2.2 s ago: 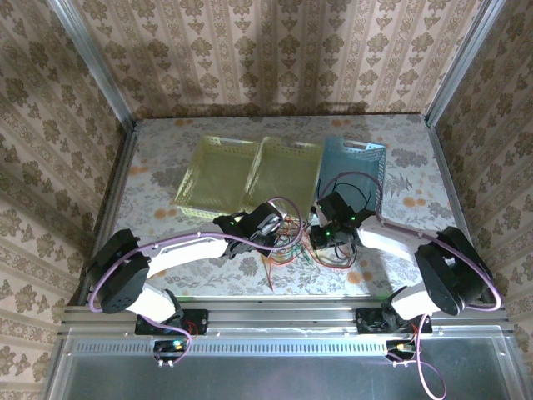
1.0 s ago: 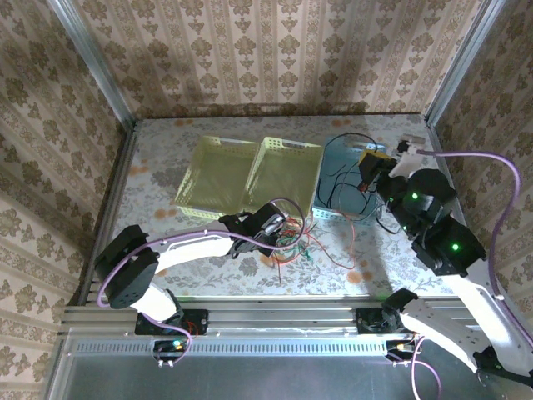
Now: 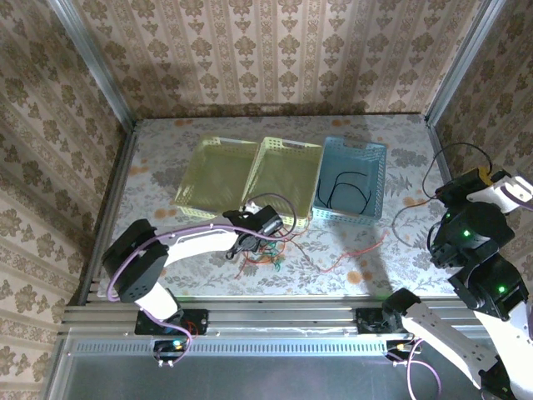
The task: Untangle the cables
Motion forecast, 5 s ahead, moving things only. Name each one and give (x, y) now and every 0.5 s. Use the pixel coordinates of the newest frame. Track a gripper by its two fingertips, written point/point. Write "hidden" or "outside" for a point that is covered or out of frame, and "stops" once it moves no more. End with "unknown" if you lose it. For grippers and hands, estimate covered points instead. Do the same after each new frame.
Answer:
black cable: (451, 167) (426, 162) (359, 155) (350, 163) (344, 167) (343, 170) stops
black cable: (266, 238) (269, 237) (275, 233) (273, 231) (274, 231) (274, 231) (274, 231) (276, 232) (283, 233) (321, 220) (356, 219)
red cable: (325, 250) (297, 269) (296, 262) (291, 255) (290, 258) (289, 258) (288, 258) (289, 259) (293, 262) (316, 249) (324, 238)
red cable: (277, 234) (278, 232) (283, 227) (280, 222) (281, 222) (281, 223) (280, 223) (279, 224) (277, 230) (284, 227) (287, 228)
red cable: (258, 255) (258, 252) (264, 245) (262, 238) (263, 238) (262, 238) (260, 239) (257, 240) (254, 241) (271, 238) (274, 239)
green cable: (268, 248) (270, 246) (272, 240) (263, 237) (264, 237) (264, 238) (264, 239) (264, 240) (263, 242) (282, 237) (290, 240)
green cable: (276, 258) (277, 258) (279, 252) (268, 247) (269, 248) (269, 248) (269, 249) (269, 250) (270, 252) (292, 246) (301, 249)
robot's left gripper: (240, 232)/(241, 233) (251, 231)/(252, 231) (260, 209)/(260, 209) (257, 201)/(257, 201) (259, 204)/(259, 204) (258, 205)/(259, 206) (257, 210)/(258, 210) (257, 210)/(257, 210) (236, 222)/(237, 222) (232, 227)/(233, 227) (225, 228)/(226, 228)
robot's right gripper: (482, 169)/(482, 169) (467, 148)/(468, 148) (356, 154)/(357, 154) (358, 147)/(358, 147) (352, 155)/(359, 157) (344, 183)/(356, 186) (285, 236)/(293, 233) (285, 233)/(287, 233) (309, 212)/(310, 211) (371, 190)/(372, 190) (416, 198)/(416, 198)

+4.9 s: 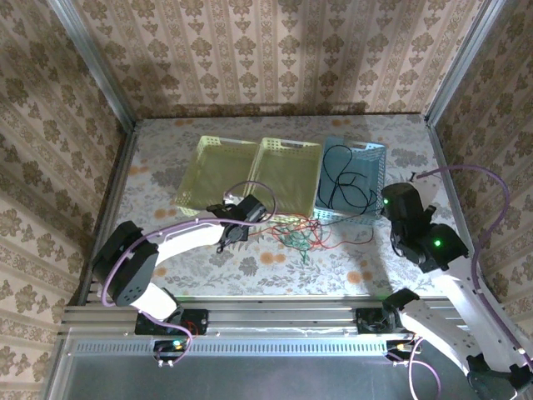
black cable: (348, 218) (387, 220) (396, 193) (373, 176) (351, 158) (348, 177) (349, 191) stops
red cable: (326, 237) (315, 241) (318, 244) (318, 244) (317, 244) (317, 244) (317, 244) (317, 244) (317, 244) (316, 236) (335, 221)
red cable: (288, 227) (281, 229) (285, 230) (285, 230) (285, 230) (285, 230) (285, 230) (285, 230) (285, 230) (276, 226) (268, 225)
red cable: (275, 237) (272, 249) (275, 253) (274, 256) (274, 259) (274, 260) (274, 260) (274, 260) (274, 260) (263, 252) (255, 247)
green cable: (292, 238) (279, 246) (280, 247) (279, 247) (279, 247) (279, 248) (279, 248) (279, 248) (279, 248) (276, 242) (280, 238)
robot's left gripper: (228, 227)/(229, 227) (215, 230)/(215, 229) (226, 225)/(227, 225) (228, 225)/(229, 225) (228, 227)/(228, 227) (227, 228)/(228, 228) (229, 227)/(230, 227) (230, 226)/(230, 226) (230, 226)/(231, 226) (213, 226)/(213, 226) (190, 234)/(190, 234)
robot's right gripper: (408, 196)/(409, 196) (437, 202)/(437, 202) (418, 170)/(418, 170) (405, 109)/(406, 109) (377, 98)/(377, 98) (369, 147)/(370, 147) (362, 184)/(367, 185) (354, 175)/(373, 180) (299, 235)/(313, 230) (317, 229)/(318, 229) (365, 216)/(366, 216)

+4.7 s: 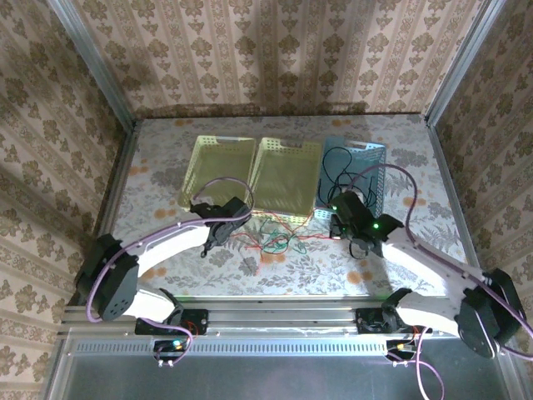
red cable: (315, 231) (349, 215) (373, 197) (354, 174) (335, 152) (293, 167) (297, 180) (299, 184) stops
red cable: (270, 223) (267, 226) (265, 229) (268, 231) (271, 233) (271, 233) (271, 233) (264, 224) (253, 207) (253, 204) (262, 204)
red cable: (255, 247) (256, 247) (256, 247) (254, 251) (252, 254) (252, 254) (252, 254) (250, 246) (243, 233) (247, 235) (257, 245)
green cable: (275, 238) (284, 239) (291, 242) (296, 249) (300, 257) stops
green cable: (291, 244) (296, 246) (301, 249) (308, 259) (316, 270) stops
robot's left gripper: (198, 229)/(199, 228) (189, 237)/(189, 237) (187, 240)/(188, 240) (187, 241)/(188, 241) (190, 240)/(190, 240) (190, 240)/(191, 240) (194, 238)/(195, 237) (201, 223)/(202, 223) (211, 186)/(212, 186) (234, 195)/(234, 195) (245, 202)/(246, 202)
robot's right gripper: (339, 223)/(340, 223) (384, 204)/(384, 204) (440, 176)/(441, 177) (461, 164)/(462, 165) (364, 115)/(365, 115) (296, 119)/(297, 119) (295, 173)/(310, 174) (307, 176)/(325, 177) (309, 198)/(325, 198) (266, 197)/(280, 190) (272, 183)/(273, 183)

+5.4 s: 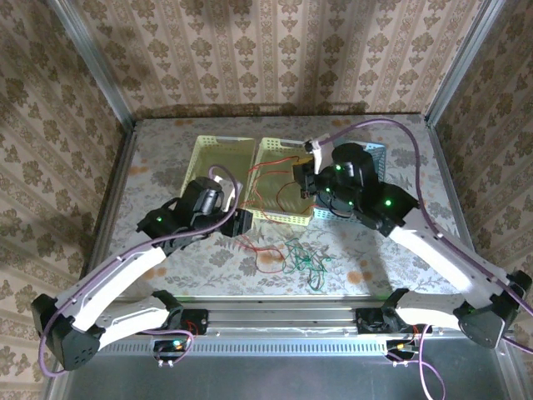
red cable: (268, 185) (288, 162) (292, 162) (286, 173) stops
red cable: (261, 253) (261, 258) (261, 258) (261, 258) (261, 258) (261, 258) (242, 269) (255, 241) (276, 204) (292, 177) (287, 193)
robot's left gripper: (236, 213)/(250, 218) (217, 218)/(237, 218) (212, 218)/(233, 217) (211, 221)/(232, 219) (208, 229)/(229, 228) (227, 240)/(245, 243) (241, 240)/(242, 240) (252, 224)/(252, 224) (250, 124)/(251, 125) (284, 153)/(285, 153) (266, 158)/(293, 167)
robot's right gripper: (293, 165)/(294, 165) (313, 129)/(314, 129) (308, 146)/(308, 146) (298, 177)/(311, 178) (316, 197)/(329, 198) (316, 194)/(329, 196) (318, 200)/(331, 201) (317, 199)/(330, 200) (319, 197)/(333, 199) (332, 192)/(346, 193) (334, 194)/(348, 196)

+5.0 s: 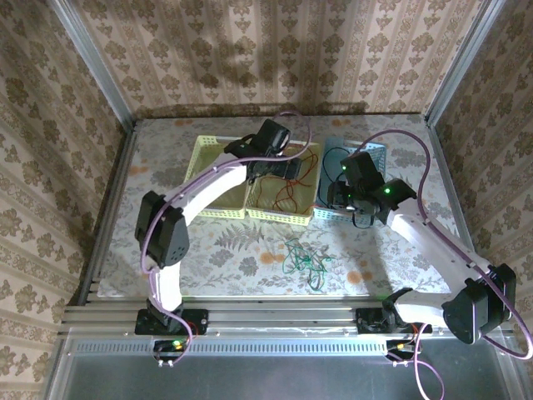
green cable: (300, 257) (300, 257) (297, 252) (295, 247) (292, 242) (291, 237) (291, 234) (293, 234) (289, 223) (277, 216) (269, 216)
green cable: (316, 270) (316, 270) (314, 267) (312, 265) (308, 265) (305, 251) (304, 242) (307, 242) (315, 234) stops
robot's left gripper: (266, 158)/(293, 167) (279, 233)/(295, 253) (286, 248)/(287, 249) (284, 247)/(284, 247) (282, 234)/(282, 234) (266, 217)/(266, 218) (270, 226)/(270, 226) (270, 225)/(270, 225) (265, 215)/(265, 216) (248, 208)/(248, 208) (237, 200)/(238, 200)
robot's right gripper: (334, 194)/(347, 196) (337, 211)/(351, 212) (321, 229)/(334, 228) (296, 248)/(307, 245) (295, 243)/(298, 242) (338, 242)/(339, 242) (310, 240)/(324, 236) (299, 253)/(306, 250) (320, 242)/(322, 242) (315, 243)/(320, 243) (335, 258)/(347, 260)

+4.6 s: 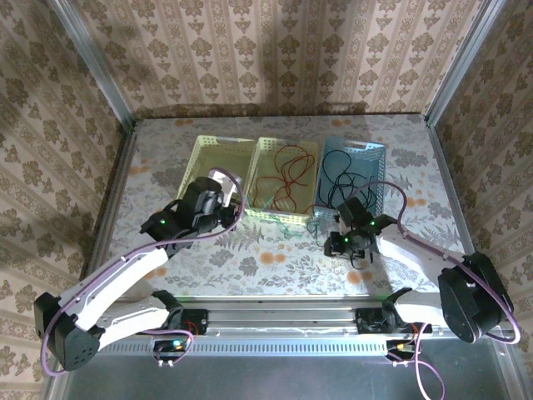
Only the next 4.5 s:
green cable: (275, 215) (267, 216) (274, 213) (281, 207) (290, 191) (292, 186) (278, 176) (265, 171) (259, 159) (265, 158)
robot's left gripper: (240, 203)/(240, 203) (238, 201)/(239, 201) (251, 202)/(252, 203) (254, 192)/(254, 192) (260, 173)/(261, 173) (262, 171)/(263, 172) (250, 162)/(251, 163) (192, 146)/(192, 146) (167, 147)/(168, 146) (180, 143)/(181, 143)
robot's right gripper: (327, 252)/(334, 253) (330, 254)/(346, 256) (299, 239)/(313, 235) (309, 224)/(322, 222) (302, 227)/(315, 225) (301, 214)/(311, 214) (307, 211)/(308, 211) (342, 210)/(343, 210) (380, 218)/(380, 219) (367, 203)/(368, 203)

